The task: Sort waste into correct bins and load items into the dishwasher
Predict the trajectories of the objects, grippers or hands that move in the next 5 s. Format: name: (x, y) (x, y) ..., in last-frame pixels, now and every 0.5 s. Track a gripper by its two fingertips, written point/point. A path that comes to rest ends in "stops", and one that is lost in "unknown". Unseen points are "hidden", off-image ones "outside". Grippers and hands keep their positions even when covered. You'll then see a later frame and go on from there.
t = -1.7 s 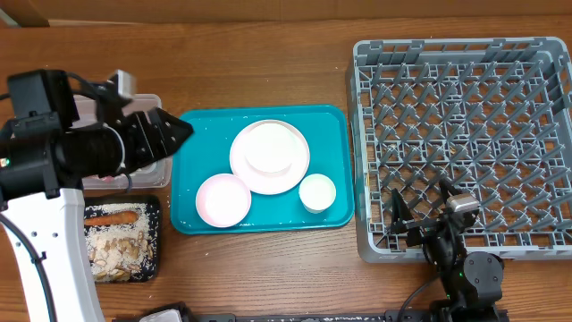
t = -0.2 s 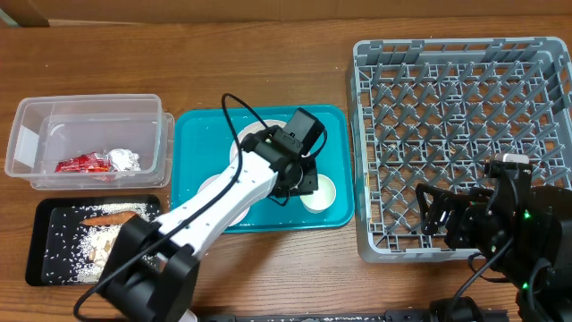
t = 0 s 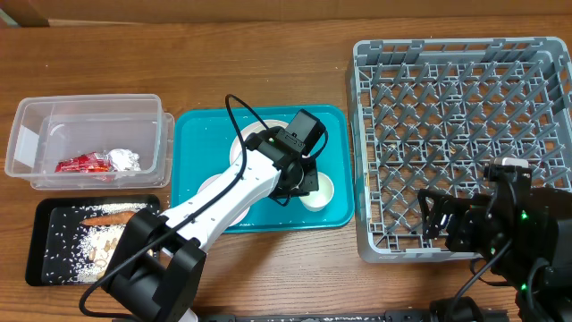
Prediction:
white cup: (316, 191) (331, 158) (340, 151) (342, 151) (342, 151) (341, 151) (347, 151) (405, 184) (435, 192) (436, 193) (431, 196)
robot's left gripper: (298, 187)/(301, 187) (312, 171)/(312, 170) (321, 144)/(321, 144) (326, 148)/(326, 148) (327, 149)/(327, 149) (327, 149)/(328, 148) (298, 130)/(302, 127) (287, 130)/(292, 127) (287, 135)/(293, 132) stops
robot's right gripper: (421, 196)/(473, 198) (387, 213)/(430, 200) (350, 191)/(369, 166) (347, 182)/(356, 150) (348, 174)/(355, 149) (349, 169)/(354, 149) (351, 164)/(363, 149) (403, 192)/(431, 197) (430, 193)/(460, 202) (427, 195)/(457, 203) (421, 198)/(450, 206)

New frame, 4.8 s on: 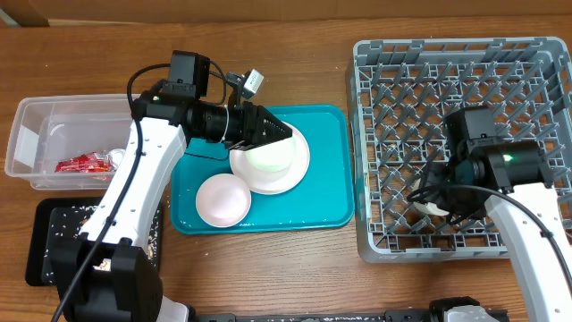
white cup: (433, 194) (428, 197) (422, 201) (416, 204) (414, 203) (414, 203) (418, 198) (422, 194) (422, 194) (422, 194) hidden
robot's left gripper: (285, 135)/(291, 132) (275, 132)/(283, 128) (228, 115)/(238, 105) (100, 153)/(109, 131) (59, 206)/(75, 160) stops
robot's right gripper: (424, 196)/(453, 204) (420, 197)/(450, 205) (408, 195)/(456, 207) (400, 175)/(439, 180) (365, 191)/(385, 190) (401, 211)/(406, 212) (416, 196)/(422, 198) (412, 169)/(433, 174) (350, 161)/(390, 166) (293, 154)/(319, 148) (283, 139)/(301, 135)

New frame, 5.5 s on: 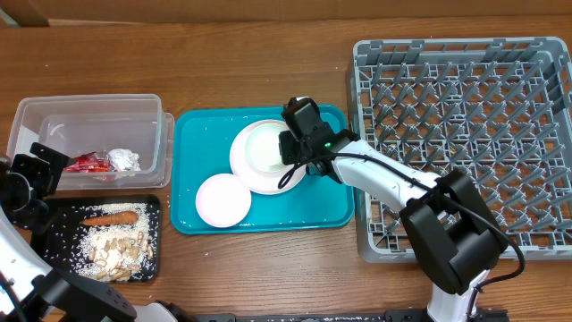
white bowl: (270, 148) (270, 148) (270, 148) (270, 148) (270, 148) (271, 148) (272, 148) (272, 148) (278, 115) (333, 70) (405, 59)
robot's right gripper: (285, 142)/(298, 140) (282, 137)/(298, 134) (240, 145)/(255, 140) (240, 148)/(254, 143) (242, 152)/(254, 148) (246, 153)/(254, 151) (250, 155)/(254, 153) (251, 153)/(252, 153) (243, 133)/(243, 133) (358, 46)/(358, 46) (420, 52)/(420, 52)

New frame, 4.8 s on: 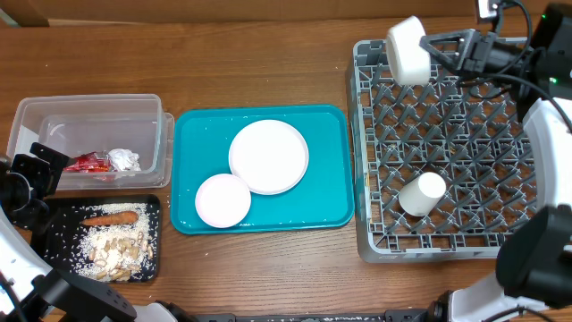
white bowl: (408, 51) (402, 71) (406, 77) (419, 78) (419, 79) (415, 80) stops
robot's right gripper: (421, 44)/(421, 44) (413, 62)/(413, 62) (418, 66)/(418, 66) (449, 65)/(450, 78) (477, 77)/(478, 93) (384, 92)/(397, 99) (259, 176)/(278, 170) (206, 205)/(225, 193) (201, 221)/(217, 209) (204, 219)/(212, 213) (207, 218)/(207, 217)

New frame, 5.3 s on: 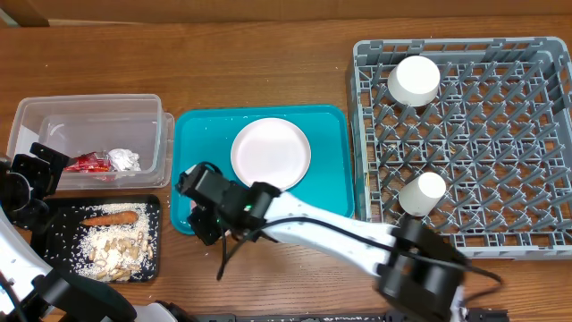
pink bowl: (218, 205) (299, 123) (417, 107) (410, 131) (415, 137) (422, 140) stops
robot's right gripper: (198, 219)/(199, 219) (300, 122)/(300, 122) (433, 99)/(433, 99) (426, 118)/(426, 118) (430, 122)/(430, 122) (469, 121)/(471, 130) (455, 112)/(461, 121) (338, 139)/(352, 136) (301, 139)/(318, 136) (303, 151)/(315, 149) (307, 152)/(307, 152)

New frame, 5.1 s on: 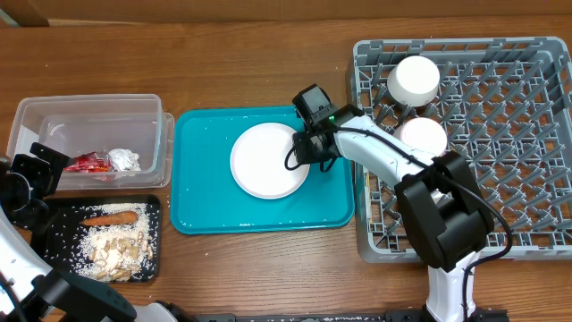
pale pink plate: (270, 160) (313, 115) (444, 98) (479, 95) (442, 94) (421, 106) (404, 119) (407, 124) (396, 135) (390, 139) (389, 142)
robot's right gripper: (308, 153)/(308, 153) (371, 106)/(371, 106) (495, 98)/(495, 98) (535, 99)/(535, 99) (497, 104)/(497, 104) (475, 112)/(475, 112) (451, 112)/(451, 112) (458, 111)/(458, 111) (443, 125)/(443, 125) (401, 136)/(427, 131) (377, 130)/(431, 126)

